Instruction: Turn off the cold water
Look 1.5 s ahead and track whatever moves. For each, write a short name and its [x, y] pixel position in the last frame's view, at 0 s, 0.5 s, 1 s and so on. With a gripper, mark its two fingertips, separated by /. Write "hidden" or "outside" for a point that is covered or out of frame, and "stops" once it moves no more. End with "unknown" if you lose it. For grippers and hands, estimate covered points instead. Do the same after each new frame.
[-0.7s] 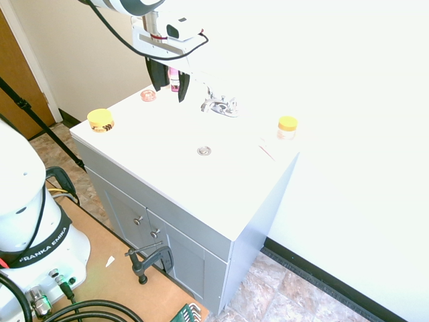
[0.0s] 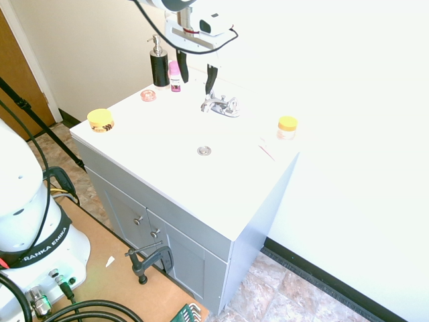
gripper: [217, 84]/[198, 73] [247, 96]/[229, 87] [254, 101]/[236, 92] [265, 104]/[246, 95]

